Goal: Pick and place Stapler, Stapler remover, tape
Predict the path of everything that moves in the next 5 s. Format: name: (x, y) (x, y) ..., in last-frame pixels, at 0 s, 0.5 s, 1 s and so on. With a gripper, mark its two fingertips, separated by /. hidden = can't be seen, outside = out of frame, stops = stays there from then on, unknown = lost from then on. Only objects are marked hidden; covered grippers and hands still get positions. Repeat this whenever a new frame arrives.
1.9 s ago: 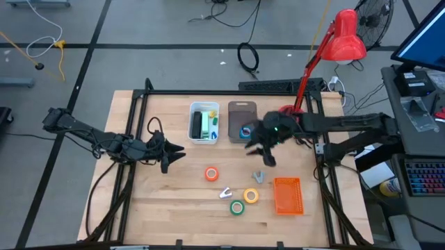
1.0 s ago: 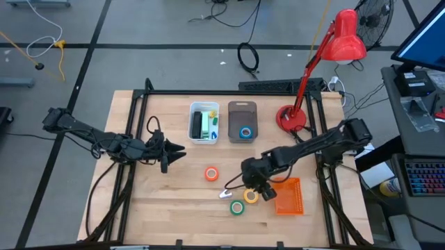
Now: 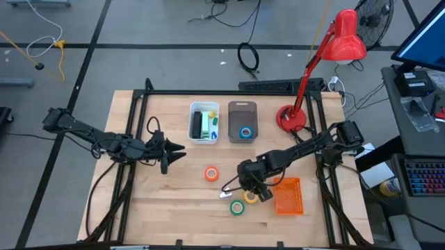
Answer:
yellow tape roll: (251, 196) (251, 196) (250, 195) (245, 187) (234, 153) (232, 117) (240, 113) (244, 116) stops
robot's right gripper: (251, 192)/(247, 185) (251, 195)/(247, 188) (249, 191)/(248, 190) (241, 184)/(241, 182) (230, 148)/(229, 147) (230, 108)/(231, 106) (241, 110)/(242, 109) (245, 114)/(246, 113) (245, 113)/(246, 111) (245, 114)/(246, 110) (241, 112)/(242, 107)

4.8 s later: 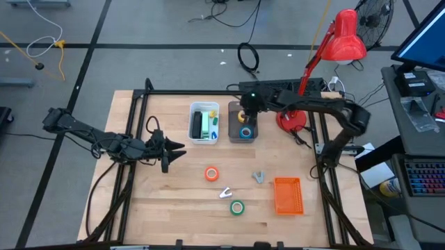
robot's left gripper: (185, 146)/(187, 152) (185, 147)/(187, 152) (190, 148)/(190, 154) (203, 159)/(206, 165) (209, 167)/(212, 173) (209, 165)/(213, 170) (206, 165)/(211, 170) (207, 168)/(212, 173) (207, 163)/(212, 167) (205, 168)/(210, 172) (206, 168)/(210, 171)
robot's right gripper: (243, 110)/(244, 105) (255, 113)/(255, 111) (272, 121)/(272, 120) (273, 126)/(273, 126) stops

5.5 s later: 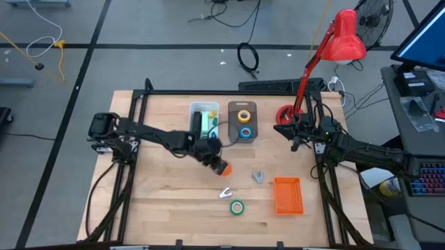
orange tape roll: (225, 169) (234, 147) (243, 125) (243, 118) (239, 117) stops
robot's left gripper: (221, 164)/(222, 165) (239, 105)/(240, 106) (242, 110)/(243, 111) (240, 117)/(241, 118) (236, 112)/(237, 113) (234, 111)/(236, 113) (234, 108)/(239, 112) (234, 134)/(237, 140) (240, 173)/(239, 181) (243, 192)/(241, 200) (241, 196)/(239, 204)

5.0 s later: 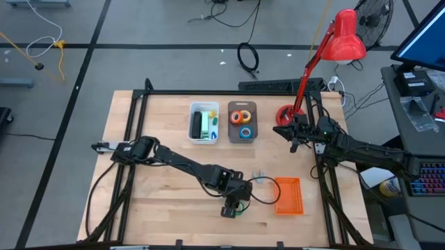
green tape roll: (237, 207) (238, 206) (239, 204) (250, 171) (247, 122) (243, 122) (240, 129) (238, 131) stops
robot's left gripper: (241, 196)/(239, 204) (240, 198)/(239, 205) (239, 199)/(238, 202) (249, 172)/(249, 174) (249, 113)/(249, 114) (240, 118)/(241, 119) (237, 124)/(238, 125) (237, 125)/(238, 127) (236, 124)/(238, 129) (235, 118)/(239, 124) (229, 156)/(232, 165)

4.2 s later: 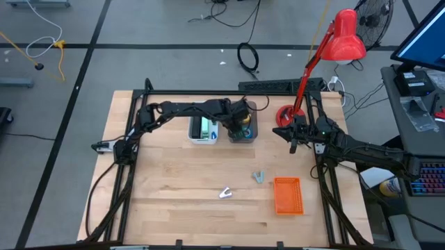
pale lavender staple remover: (225, 193) hidden hidden hidden hidden hidden hidden (226, 194) (235, 188) (245, 181) (256, 174)
robot's left gripper: (235, 123)/(238, 129) (235, 124)/(239, 131) (228, 166)/(229, 176) (223, 180)/(227, 189) (221, 180)/(226, 187) (220, 182)/(224, 189) (219, 180)/(224, 187) (223, 184)/(226, 188) (226, 187)/(226, 187) (231, 182)/(231, 182) (253, 165)/(253, 165)
robot's right gripper: (273, 130)/(273, 130) (273, 130)/(273, 130) (273, 130)/(273, 130) (272, 131)/(272, 130) (272, 131)/(272, 130) (272, 131)/(272, 130) (272, 131)/(272, 131) (272, 131)/(272, 131) (272, 131)/(272, 131) (272, 131)/(272, 131) (274, 144)/(274, 144)

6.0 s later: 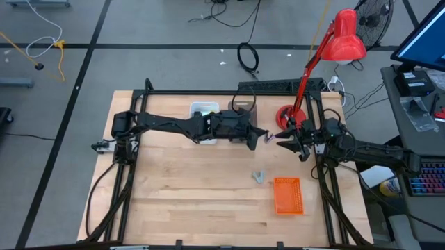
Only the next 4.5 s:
robot's left gripper: (265, 132)/(265, 132) (265, 130)/(265, 130) (265, 129)/(265, 129) (265, 128)/(265, 128) (265, 127)/(265, 127) (265, 127)/(265, 127) (265, 127)/(265, 127) (264, 127)/(266, 128) (264, 125)/(268, 131) (254, 117)/(260, 122)
robot's right gripper: (276, 142)/(274, 136) (276, 140)/(274, 135) (275, 137)/(274, 133) (276, 135)/(275, 132) (274, 132)/(273, 129) stops

